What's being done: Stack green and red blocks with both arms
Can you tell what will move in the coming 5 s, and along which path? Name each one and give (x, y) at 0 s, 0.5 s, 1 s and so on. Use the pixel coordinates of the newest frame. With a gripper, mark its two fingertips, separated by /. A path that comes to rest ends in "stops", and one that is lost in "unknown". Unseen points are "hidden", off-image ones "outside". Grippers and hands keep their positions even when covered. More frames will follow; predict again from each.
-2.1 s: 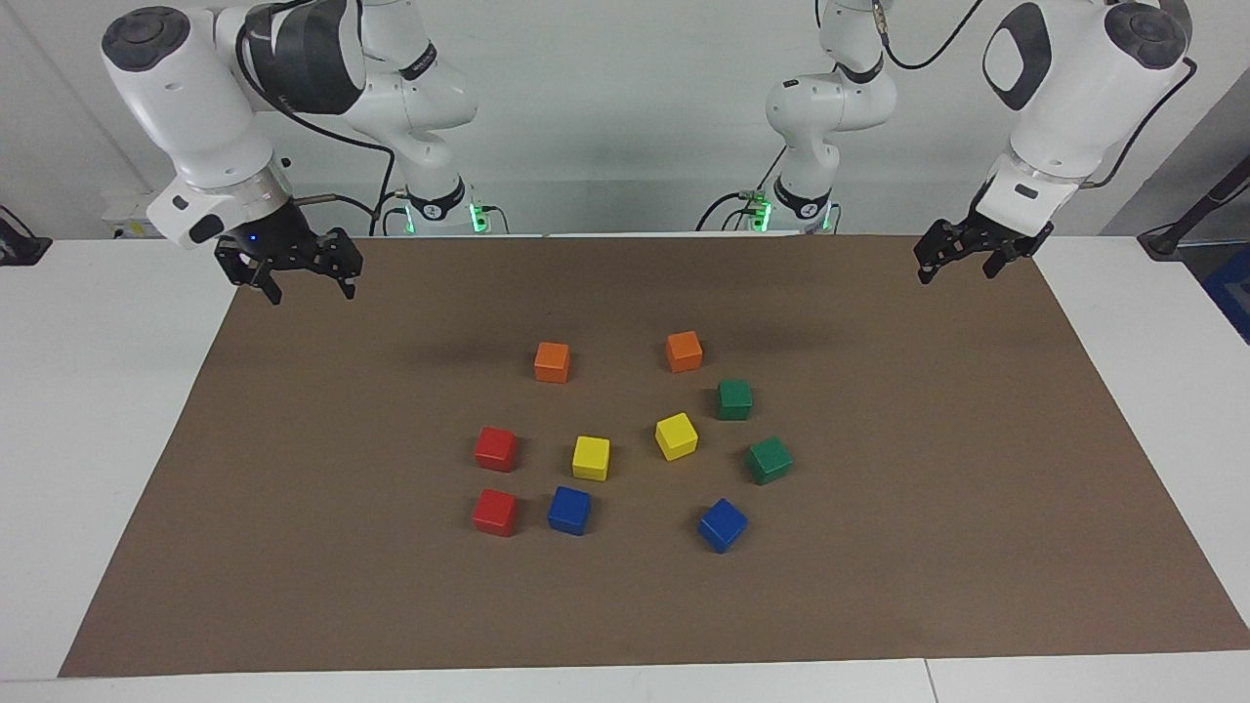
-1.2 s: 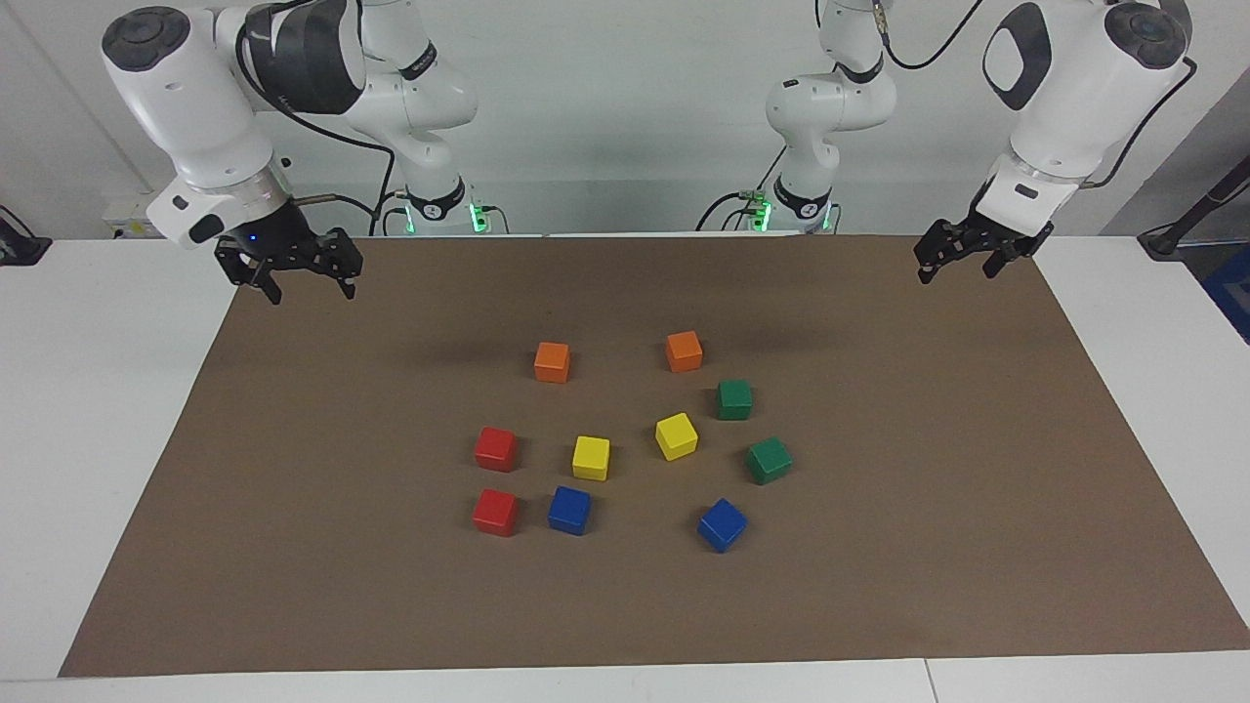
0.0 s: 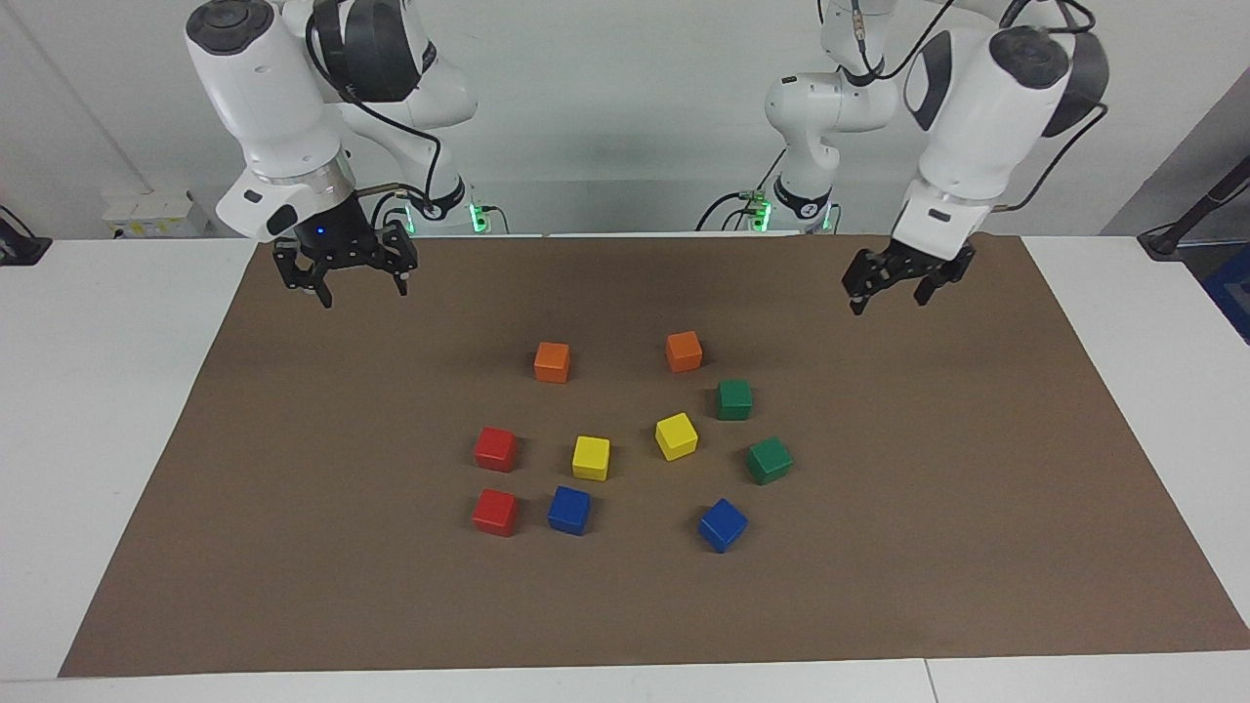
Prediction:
green cube: (734, 400) (734, 400) (734, 400) (734, 400) (745, 400) (811, 401) (924, 410) (924, 416) stops
red cube: (496, 449) (496, 449) (496, 449) (496, 449) (496, 449) (496, 449) (496, 449) (496, 449) (495, 449) (487, 448) (448, 438)
robot's left gripper: (851, 316)/(909, 306) (754, 399)/(807, 386) (716, 401)/(767, 393) (717, 408)/(766, 399) (719, 408)/(747, 401) (803, 405)/(832, 398) (907, 413)/(936, 410) (907, 418)/(935, 416) (902, 422)/(934, 419) (871, 431)/(918, 413) (773, 454)/(814, 427)
robot's right gripper: (331, 302)/(400, 291) (329, 302)/(398, 291) (327, 301)/(396, 291) (374, 309)/(441, 307) (423, 386)/(482, 391) (434, 412)/(489, 421) (451, 430)/(505, 439) (457, 434)/(510, 443) (468, 442)/(516, 449) (476, 451)/(506, 455) (439, 438)/(471, 442)

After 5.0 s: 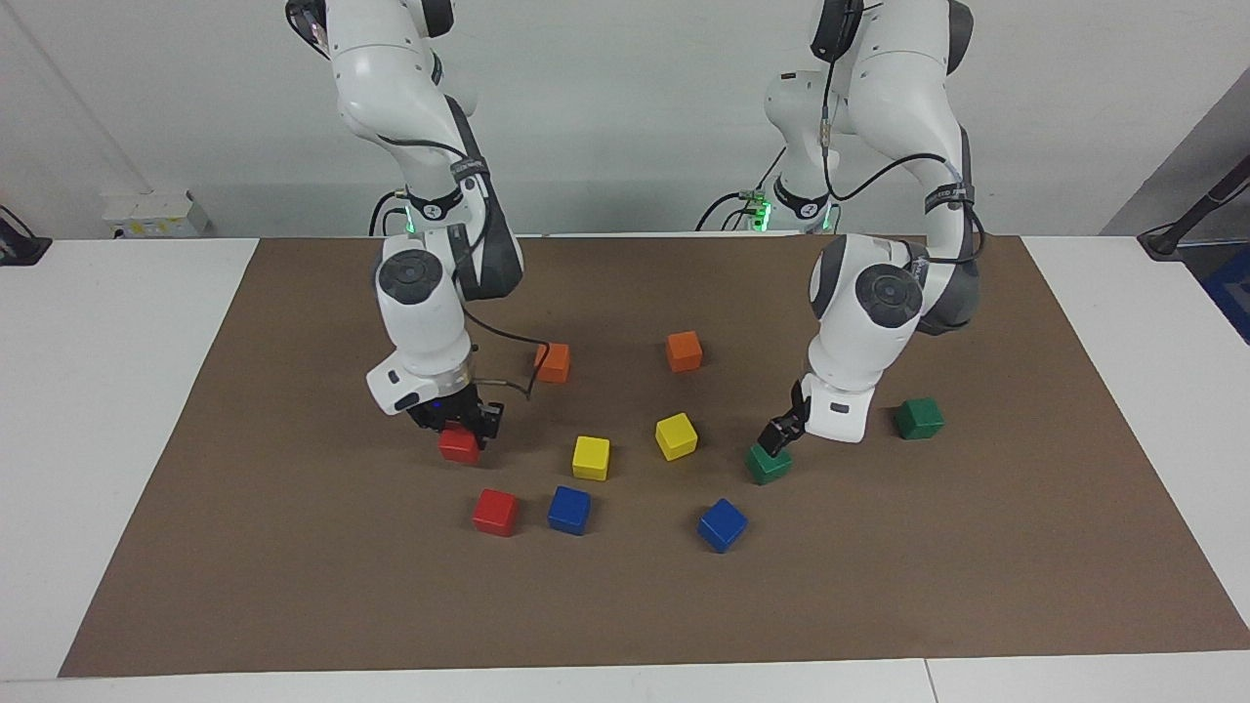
green cube: (770, 461) (770, 461) (770, 461) (782, 456) (872, 421) (942, 397) (938, 401) stops
red cube: (459, 441) (359, 416) (335, 422) (333, 429) stops
robot's left gripper: (778, 452)/(820, 425) (757, 471)/(799, 445) (759, 480)/(796, 459) (791, 462)/(816, 445) (917, 413)/(949, 407) (926, 410)/(958, 408) (923, 414)/(954, 412) (908, 408)/(959, 406) (942, 348)/(1000, 345) (931, 297)/(992, 293) (935, 282)/(994, 278)
robot's right gripper: (448, 441)/(479, 446) (337, 414)/(371, 416) (321, 423)/(353, 422) (323, 435)/(355, 434) (310, 433)/(360, 431) (321, 427)/(385, 424) (416, 471)/(477, 478) (451, 502)/(511, 511) (458, 516)/(517, 524) (467, 521)/(518, 530) (472, 523)/(505, 528)

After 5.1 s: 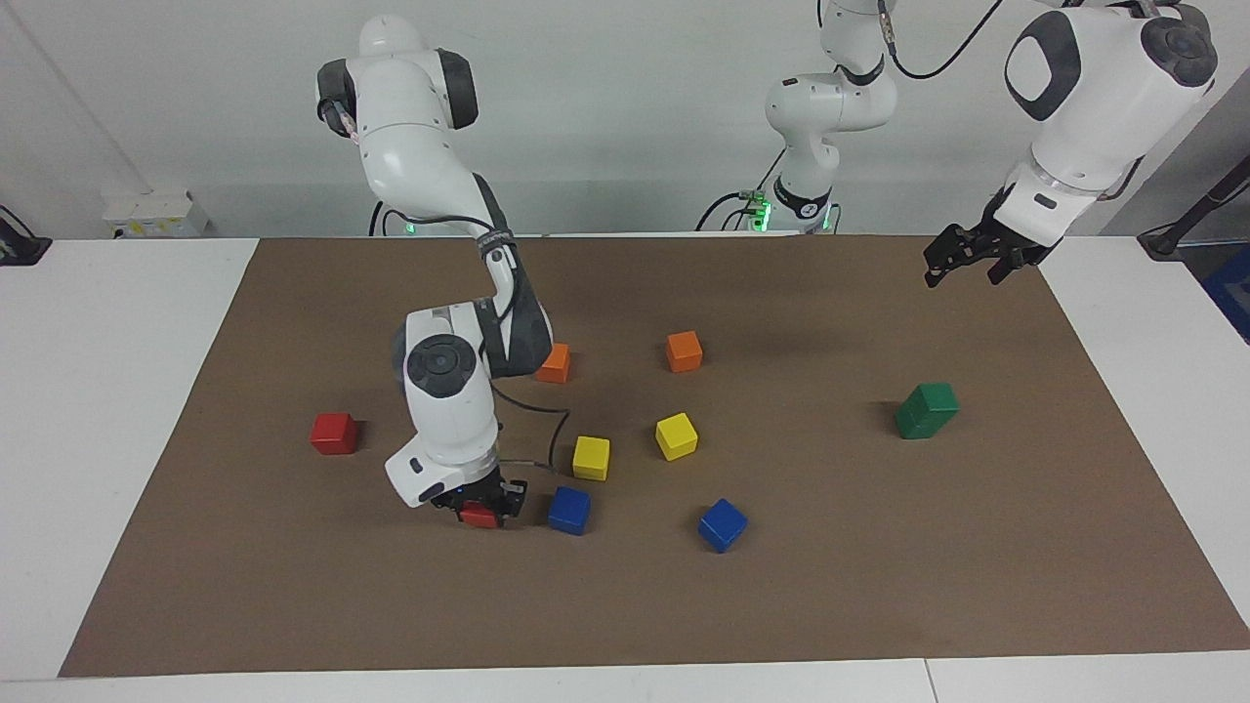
red cube: (481, 506) (342, 442) (318, 417) stops
robot's right gripper: (462, 517)/(496, 521) (313, 446)/(350, 444) (295, 433)/(330, 432) (300, 435)/(334, 434) (298, 434)/(337, 433) (285, 429)/(345, 428) (257, 361)/(329, 357) (283, 273)/(355, 267) (281, 270)/(353, 266) (269, 270)/(343, 266) (277, 288)/(350, 284)

